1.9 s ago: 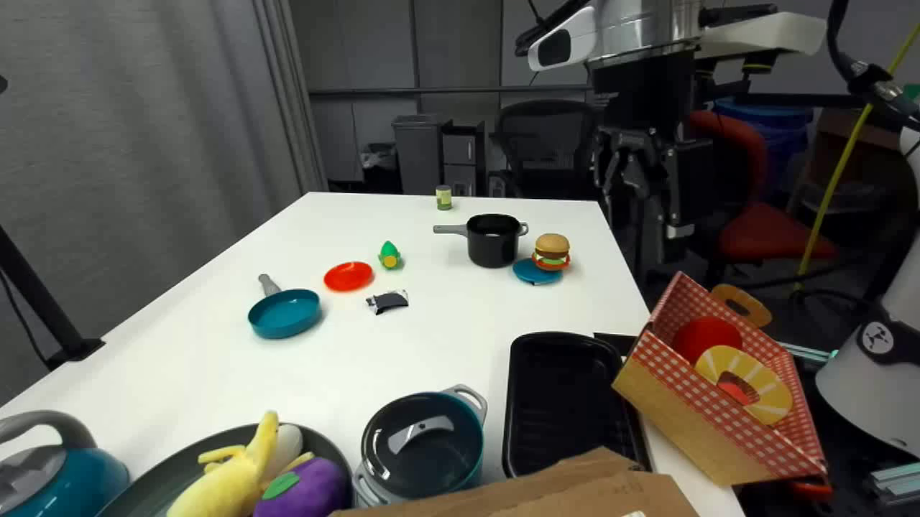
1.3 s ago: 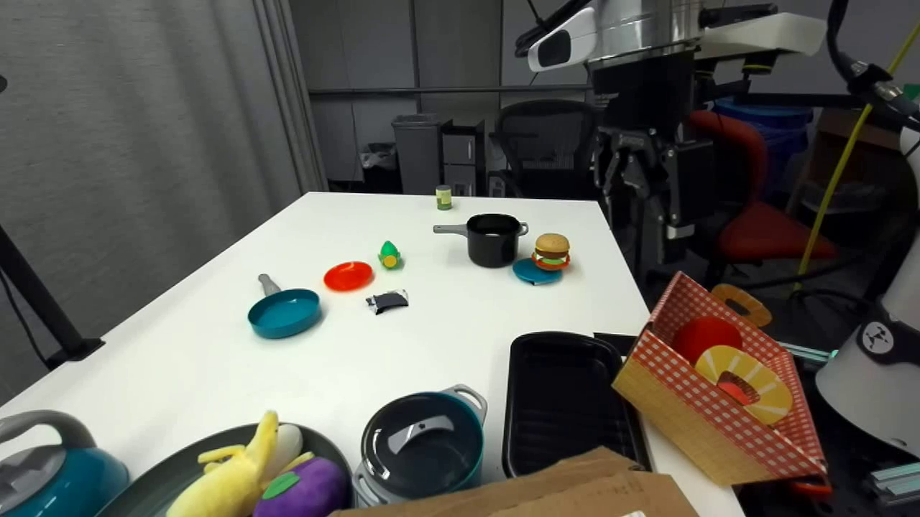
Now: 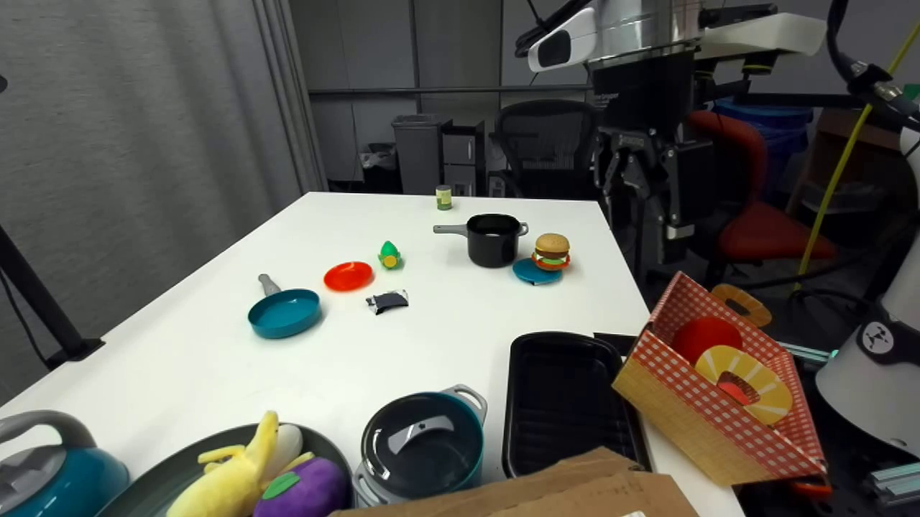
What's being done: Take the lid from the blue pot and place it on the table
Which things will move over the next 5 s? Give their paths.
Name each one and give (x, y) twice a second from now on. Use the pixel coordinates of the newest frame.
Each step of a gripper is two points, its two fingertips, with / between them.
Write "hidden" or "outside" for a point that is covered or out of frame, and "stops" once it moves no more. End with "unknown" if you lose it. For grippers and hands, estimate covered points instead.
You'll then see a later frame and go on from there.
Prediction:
black robot gripper: (671, 260)/(617, 227) (671, 260)/(617, 227) (671, 260)/(617, 227) (671, 260)/(617, 227) (671, 261)/(617, 228) (661, 277)/(607, 241) (649, 294)/(595, 255) (619, 324)/(566, 280) (572, 343)/(526, 297) (529, 360)/(492, 317) (504, 372)/(471, 334)

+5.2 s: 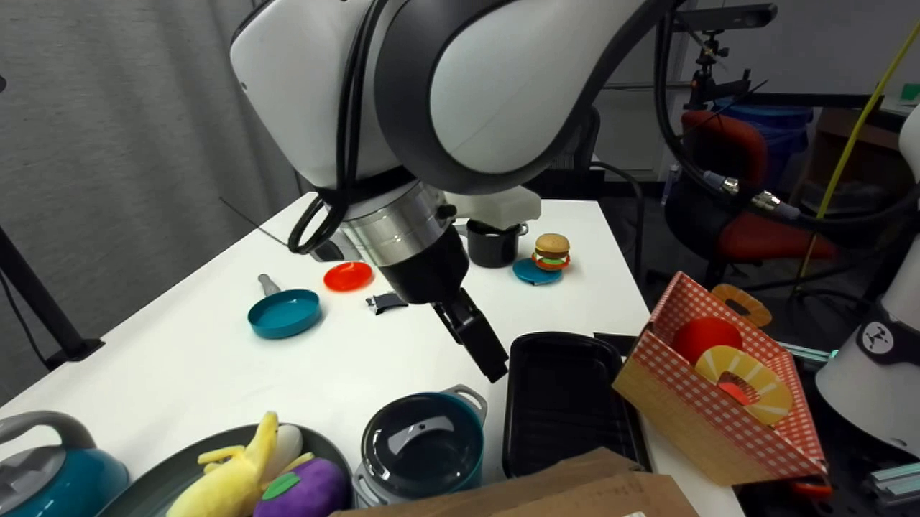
black robot gripper: (497, 376)/(464, 339) (495, 424)/(463, 386) (488, 440)/(459, 403) (485, 450)/(456, 413) (483, 457)/(454, 419) (466, 465)/(443, 428) (433, 461)/(418, 428) (437, 453)/(425, 427) (441, 444)/(431, 426) (445, 436)/(437, 425) (450, 432)/(441, 421)

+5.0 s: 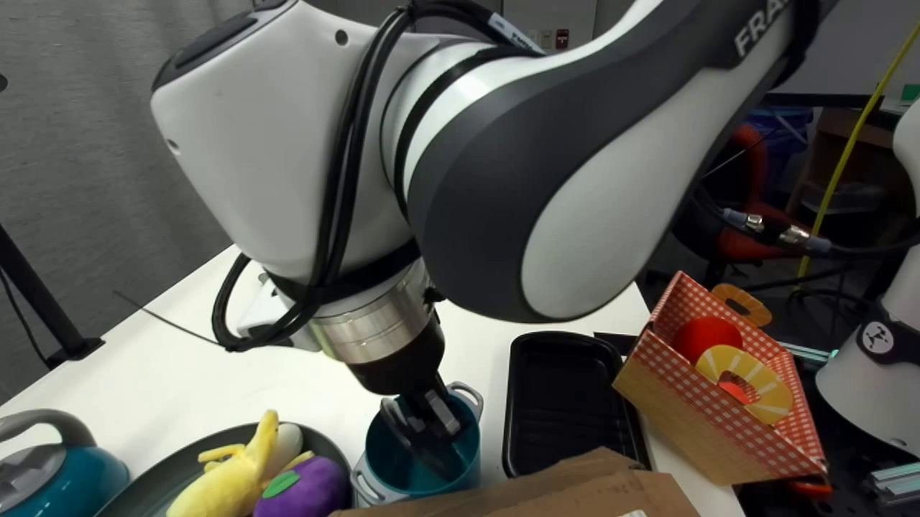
glass pot lid with grey handle: (421, 438) (417, 412) (419, 356) (444, 294) (472, 245) (485, 220) (491, 206) (497, 198) (523, 248) (549, 300) (552, 304)
black robot gripper: (450, 432)/(441, 421) (451, 407)/(443, 397) (453, 347)/(445, 339) (471, 289)/(465, 283) (493, 241)/(487, 237) (502, 217)/(496, 212) (507, 206)/(501, 202) (513, 202)/(507, 199) (527, 209)/(520, 201) (541, 218)/(535, 204) (548, 221)/(542, 205)

